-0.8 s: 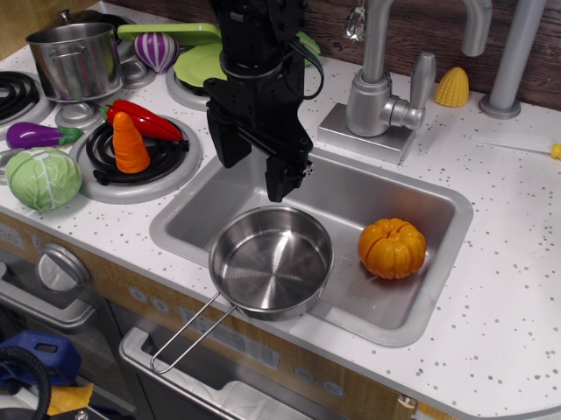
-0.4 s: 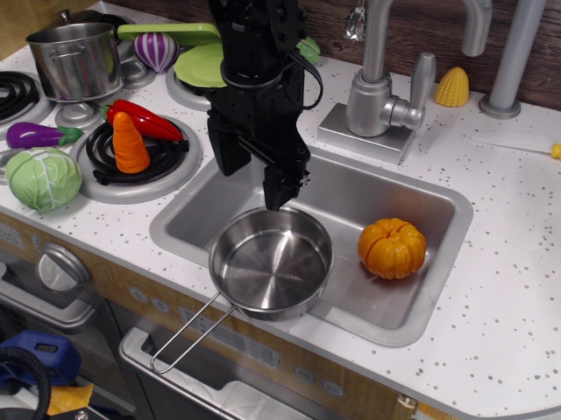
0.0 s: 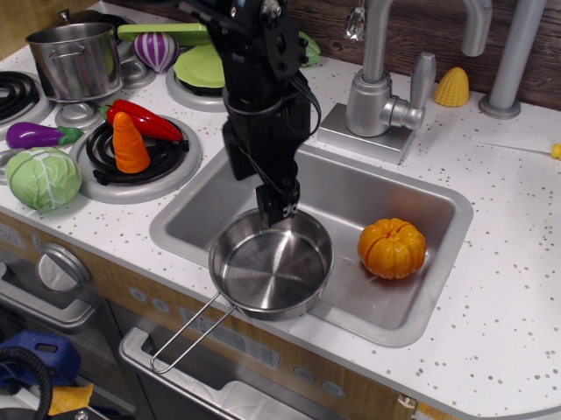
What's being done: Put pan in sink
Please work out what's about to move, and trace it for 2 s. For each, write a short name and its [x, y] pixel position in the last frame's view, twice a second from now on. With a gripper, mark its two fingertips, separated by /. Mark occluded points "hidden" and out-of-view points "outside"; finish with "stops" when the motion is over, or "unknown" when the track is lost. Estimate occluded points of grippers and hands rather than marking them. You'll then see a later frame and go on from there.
steel pan with wire handle: [269, 266] [269, 266] [277, 264] [272, 262] [263, 254]
black robot gripper: [242, 178]/[268, 225] [247, 199]/[266, 244] [229, 205]/[252, 250] [220, 200]/[245, 241] [220, 184]/[245, 221]

